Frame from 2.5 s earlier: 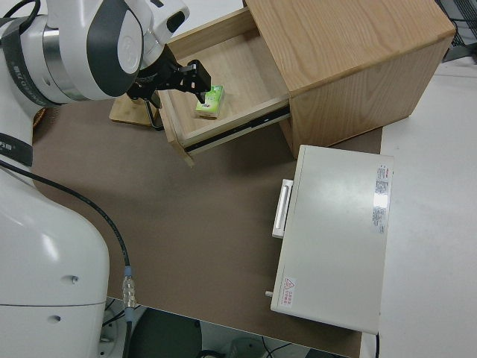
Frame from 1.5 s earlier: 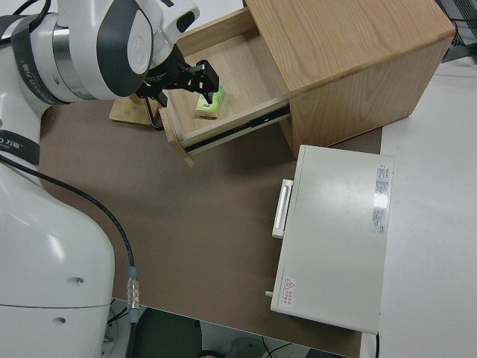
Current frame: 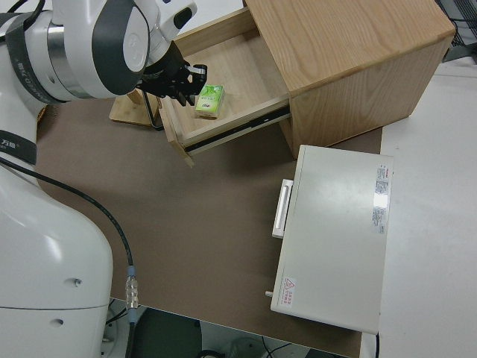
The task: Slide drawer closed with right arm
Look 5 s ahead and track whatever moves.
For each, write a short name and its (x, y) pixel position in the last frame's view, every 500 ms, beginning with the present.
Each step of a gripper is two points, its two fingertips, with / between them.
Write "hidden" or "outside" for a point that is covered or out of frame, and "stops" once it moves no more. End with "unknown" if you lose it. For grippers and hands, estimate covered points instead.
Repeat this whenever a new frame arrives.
wooden drawer with black handle: (212, 85) (212, 85) (212, 85) (212, 85) (212, 85) (212, 85) (212, 85) (212, 85) (212, 85) (216, 84) (226, 80)
green tissue pack: (209, 101) (209, 101) (209, 101) (209, 101) (209, 101) (209, 101) (209, 101) (209, 101) (209, 101) (213, 99) (223, 95)
black robot gripper: (192, 104)/(184, 105) (177, 104)/(170, 104) (161, 103)/(157, 103) (147, 104)/(143, 105) (134, 107)/(130, 108) (120, 109)/(117, 111) (124, 111)/(121, 113) (131, 112)/(128, 114) (139, 107)/(136, 110) (149, 102)/(146, 104) (161, 98)/(158, 100)

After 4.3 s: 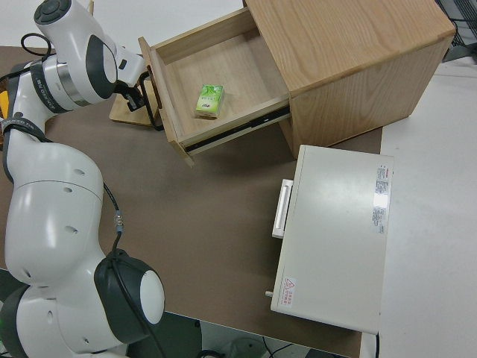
wooden drawer with black handle: (212, 85) (220, 82) (235, 76) (251, 69) (268, 63) (280, 58) (292, 53) (302, 49) (310, 45) stops
green tissue pack: (209, 101) (217, 98) (232, 92) (248, 85) (265, 78) hidden hidden hidden hidden hidden hidden
black robot gripper: (144, 104)/(141, 107) (154, 99)/(151, 102) (169, 96)/(166, 99) (186, 94)/(182, 96) (202, 91)/(198, 94) (215, 88)/(211, 91) (228, 85)/(224, 87) (239, 83)/(235, 85) (248, 82)/(244, 84) stops

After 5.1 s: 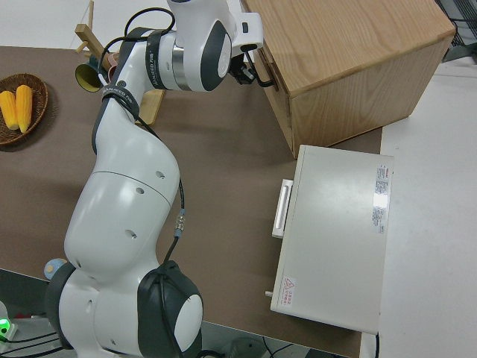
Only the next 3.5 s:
black robot gripper: (251, 81)/(247, 84) (230, 84)/(226, 86) (209, 88)/(205, 89) (192, 90)/(189, 91) (194, 91)/(190, 91) (196, 92)/(192, 92) (203, 92)/(184, 92) (210, 92)/(174, 92)

